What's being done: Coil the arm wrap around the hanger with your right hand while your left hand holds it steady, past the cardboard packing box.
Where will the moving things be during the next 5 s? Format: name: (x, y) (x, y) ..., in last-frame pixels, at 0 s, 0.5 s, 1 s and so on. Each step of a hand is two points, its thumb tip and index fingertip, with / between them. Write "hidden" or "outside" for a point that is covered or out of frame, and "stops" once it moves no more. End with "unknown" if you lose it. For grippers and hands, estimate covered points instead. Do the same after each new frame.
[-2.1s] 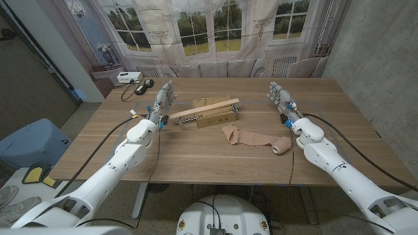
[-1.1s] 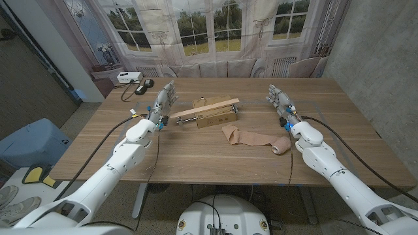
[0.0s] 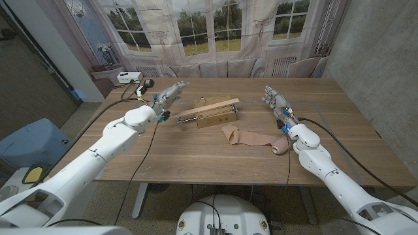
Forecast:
left robot hand: (180, 86)/(189, 83) (180, 87)/(188, 88) (180, 91)/(190, 93) (181, 95)/(189, 99) (182, 98)/(189, 104) (183, 100)/(188, 106) (184, 100)/(187, 107) (184, 104)/(185, 106) (186, 110)/(184, 104) (190, 113)/(186, 106) (190, 116)/(185, 107)

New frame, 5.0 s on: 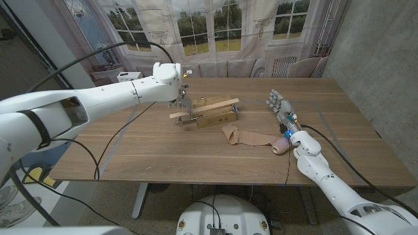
wooden clip hanger: (206, 110) (206, 110) (206, 110) (206, 110) (206, 108) (207, 104) (207, 99) (209, 95) (212, 92) (215, 89) (217, 89)
left robot hand: (190, 116)/(185, 107) (190, 116)/(185, 108) (191, 117)/(186, 109) (191, 116)/(186, 109) (191, 115)/(187, 106) (193, 115)/(190, 105) (195, 110)/(192, 98) (197, 104)/(194, 93) (199, 99)/(196, 89) (202, 97)/(199, 87) (203, 97)/(200, 87)

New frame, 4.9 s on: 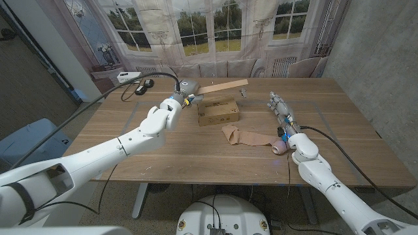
wooden clip hanger: (217, 89) (218, 89) (221, 89) (223, 88) (225, 88) (228, 87) (231, 87) stops
left robot hand: (203, 97)/(200, 87) (203, 98)/(201, 87) (205, 99)/(203, 87) (207, 98)/(205, 86) (209, 97)/(207, 86) (211, 96)/(209, 86) (214, 96)/(212, 86) stops
right robot hand: (274, 101)/(271, 92) (269, 99)/(271, 94) (268, 101)/(274, 97) (268, 106)/(275, 100) (270, 112)/(279, 105) (272, 119)/(284, 110) (274, 126)/(289, 117) (273, 132)/(292, 122) (270, 137)/(290, 125) (266, 143)/(286, 129) (264, 149)/(282, 135)

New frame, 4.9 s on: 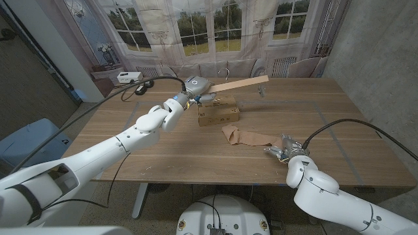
wooden clip hanger: (233, 86) (233, 86) (233, 86) (235, 86) (237, 86) (238, 86) (239, 87) (244, 88) (248, 90) (253, 93) (255, 98)
tan arm wrap roll: (259, 139) (259, 139) (259, 138) (262, 133) (267, 129) (278, 122) (292, 114) (300, 106) (309, 93) (306, 78) (308, 63)
left robot hand: (216, 95)/(214, 84) (216, 94)/(214, 84) (216, 94)/(214, 84) (217, 94)/(216, 83) (219, 93)/(218, 82) (220, 93)/(219, 82) (221, 93)/(220, 82) (225, 94)/(225, 83) (229, 95)/(230, 83) (233, 95)/(234, 83) (236, 97)/(239, 86)
right robot hand: (264, 149)/(283, 135) (267, 146)/(282, 135) (273, 140)/(283, 133) (275, 131)/(285, 122) (278, 122)/(287, 110) (284, 111)/(295, 99) (291, 102)/(304, 89) (299, 89)/(314, 75) (305, 74)/(322, 58) (307, 54)/(326, 36) (306, 41)/(325, 22)

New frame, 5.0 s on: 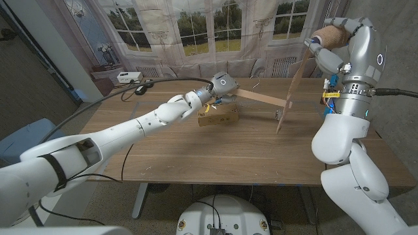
wooden clip hanger: (255, 98) (257, 98) (259, 97) (261, 99) (261, 100) (261, 98) (260, 96) (259, 93) (258, 89) (255, 79) (251, 69)
tan arm wrap roll: (308, 63) (304, 61) (298, 59) (293, 57) (292, 57) (294, 53) (294, 54) (294, 55) (295, 57) (298, 59) (300, 62)
left robot hand: (236, 97)/(239, 86) (236, 96)/(242, 84) (238, 94)/(243, 83) (238, 95)/(244, 83) (234, 98)/(244, 83) (234, 96)/(243, 81) (233, 95)/(241, 79) (232, 93)/(240, 77) (231, 91)/(238, 75) (230, 84)/(234, 69) (229, 78)/(230, 63)
right robot hand: (306, 41)/(325, 22) (302, 34)/(321, 14) (297, 29)/(315, 9) (293, 23)/(310, 2) (296, 18)/(313, 0) (297, 15)/(315, 0) (299, 17)/(317, 1) (301, 18)/(318, 2) (304, 22)/(321, 6) (313, 33)/(330, 20) (321, 44)/(340, 35)

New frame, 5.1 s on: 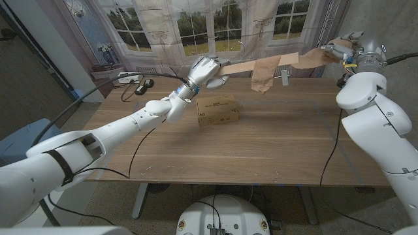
wooden clip hanger: (250, 67) (249, 59) (249, 57) (250, 61) (251, 62) (253, 66) (255, 71) (258, 77) (261, 82) (263, 87) (266, 90)
tan arm wrap roll: (300, 62) (297, 66) (298, 74) (295, 81) (294, 85) (292, 89) (290, 91) (287, 91) (284, 91) (287, 86) (287, 82)
left robot hand: (228, 77)/(229, 62) (227, 73)/(227, 59) (227, 71)/(227, 57) (230, 72)/(229, 59) (231, 72)/(231, 60) (233, 75)/(233, 63) (235, 78)/(235, 66) (237, 82)/(238, 69) (239, 86)/(241, 72) (242, 88)/(246, 76) (245, 91)/(249, 78)
right robot hand: (322, 47)/(340, 38) (322, 64)/(340, 57) (318, 75)/(335, 69) (315, 81)/(331, 76) (311, 88)/(326, 84) (305, 92)/(319, 86) (299, 90)/(313, 83) (293, 86)/(306, 78) (287, 82)/(298, 72) (289, 68)/(294, 59) (288, 57)/(291, 50)

